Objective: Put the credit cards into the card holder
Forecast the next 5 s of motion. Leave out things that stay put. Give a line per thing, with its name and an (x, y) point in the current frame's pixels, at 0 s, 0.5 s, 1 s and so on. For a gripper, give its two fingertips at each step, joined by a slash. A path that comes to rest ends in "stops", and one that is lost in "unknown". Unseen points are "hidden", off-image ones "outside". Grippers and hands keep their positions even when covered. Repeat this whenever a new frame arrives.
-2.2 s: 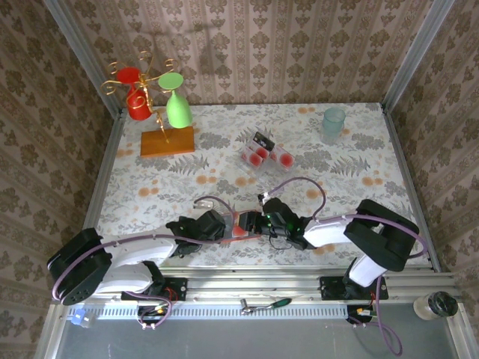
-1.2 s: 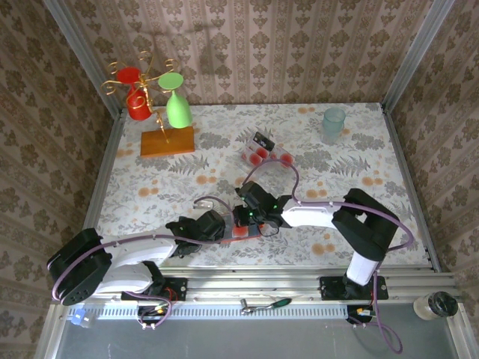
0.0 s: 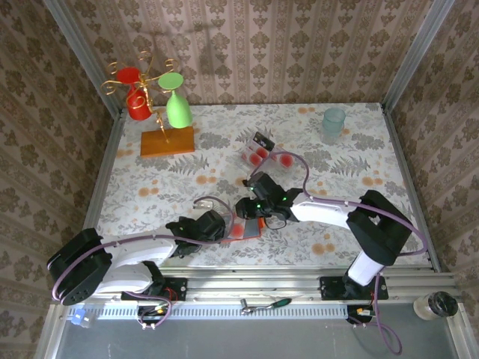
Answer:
white card with red circle: (236, 226) (236, 226) (235, 226) (234, 227) (234, 227) (233, 227) (229, 228) stops
robot's left gripper: (191, 221)/(217, 225) (191, 221)/(217, 225) (191, 221)/(217, 225) (191, 221)/(218, 225) (192, 220)/(218, 224) (192, 220)/(218, 224) (192, 220)/(218, 224) (183, 219)/(210, 220) (180, 226)/(206, 228) (184, 225)/(210, 226) (185, 224)/(211, 225)
robot's right gripper: (238, 210)/(243, 210) (244, 217)/(251, 217) (242, 219)/(246, 219) (242, 217)/(242, 217) (241, 217)/(247, 217) (243, 221)/(244, 221) (237, 222)/(237, 222) (234, 221)/(235, 221) (235, 225)/(235, 225) (232, 231)/(233, 231) (231, 229)/(232, 229)

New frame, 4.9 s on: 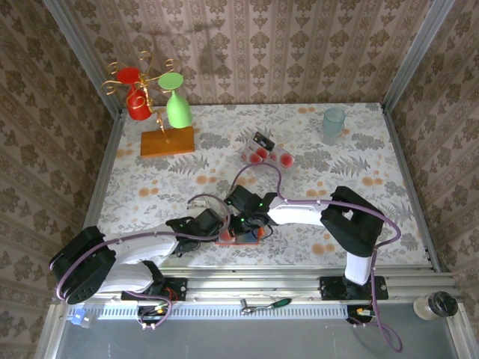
robot's left gripper: (185, 224)/(211, 225) (185, 224)/(211, 225) (185, 224)/(211, 225) (180, 223)/(207, 223) (183, 216)/(210, 216) (197, 213)/(222, 214) (203, 217)/(228, 218) (208, 217)/(232, 218) (213, 215)/(237, 216) (216, 213)/(240, 215) (221, 211)/(244, 212)
robot's right gripper: (231, 230)/(231, 230) (236, 232)/(236, 232) (234, 233)/(234, 233) (237, 224)/(237, 224) (251, 218)/(263, 216) (257, 226)/(268, 224) (264, 222)/(264, 222) (269, 222)/(269, 222) (268, 219)/(268, 219) stops

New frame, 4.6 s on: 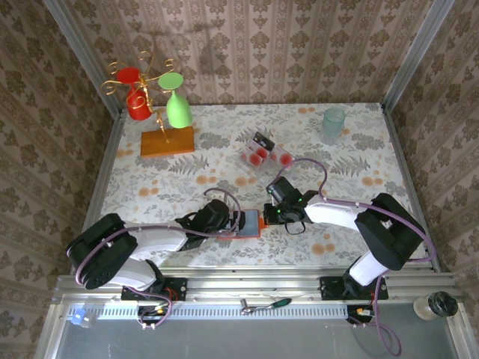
robot's left gripper: (217, 213)/(241, 215) (222, 209)/(245, 210) (239, 206)/(260, 207) (245, 208)/(267, 209) (245, 210)/(266, 209) (234, 191)/(255, 187) (200, 196)/(221, 188) (194, 211)/(218, 206) (208, 212)/(233, 214) (214, 213)/(239, 217) (212, 215)/(238, 220)
robot's right gripper: (266, 217)/(267, 217) (266, 218)/(266, 218) (265, 217)/(265, 217) (267, 210)/(274, 211) (282, 199)/(292, 202) (274, 212)/(282, 213) (231, 216)/(238, 215) (245, 222)/(250, 221) (248, 226)/(252, 226) (248, 226)/(252, 226) (258, 210)/(263, 210)

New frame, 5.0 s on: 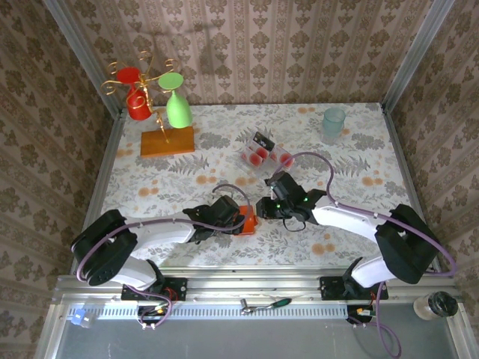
robot's right gripper: (258, 210)/(263, 210) (255, 214)/(263, 213) (254, 215)/(259, 214) (256, 214)/(257, 214) (250, 215)/(251, 215) (249, 216)/(249, 216) (249, 216)/(250, 216) (249, 218)/(250, 218) (249, 218)/(249, 218) (249, 217)/(250, 217) (251, 214)/(252, 214)

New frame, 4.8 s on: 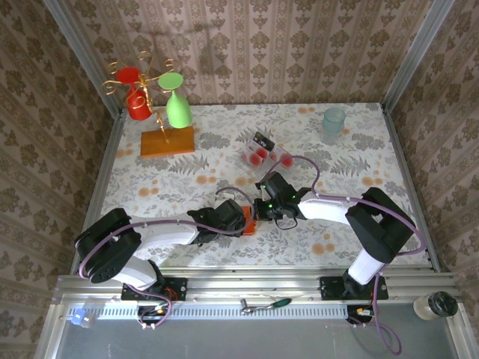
robot's left gripper: (213, 215)/(238, 221) (213, 215)/(238, 221) (213, 215)/(239, 221) (213, 215)/(239, 221) (214, 216)/(239, 221) (214, 216)/(239, 222) (214, 216)/(239, 222) (212, 216)/(238, 221) (213, 216)/(238, 221) (211, 193)/(238, 197) (157, 177)/(187, 175)
robot's right gripper: (251, 214)/(252, 215) (250, 215)/(251, 215) (248, 216)/(249, 216) (250, 217)/(250, 217) (251, 218)/(251, 218) (251, 219)/(252, 219) (251, 220)/(252, 220) (249, 219)/(255, 218) (258, 211)/(271, 211) (289, 199)/(310, 204) (329, 181)/(357, 190)

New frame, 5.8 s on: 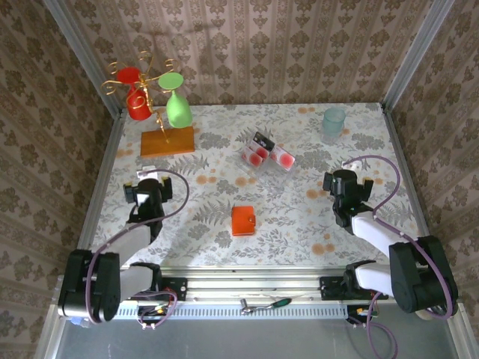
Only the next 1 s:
robot's left gripper: (133, 183)/(161, 179) (140, 174)/(167, 173) (144, 170)/(170, 170)
robot's right gripper: (335, 174)/(363, 179) (332, 167)/(359, 171) (326, 167)/(352, 170)

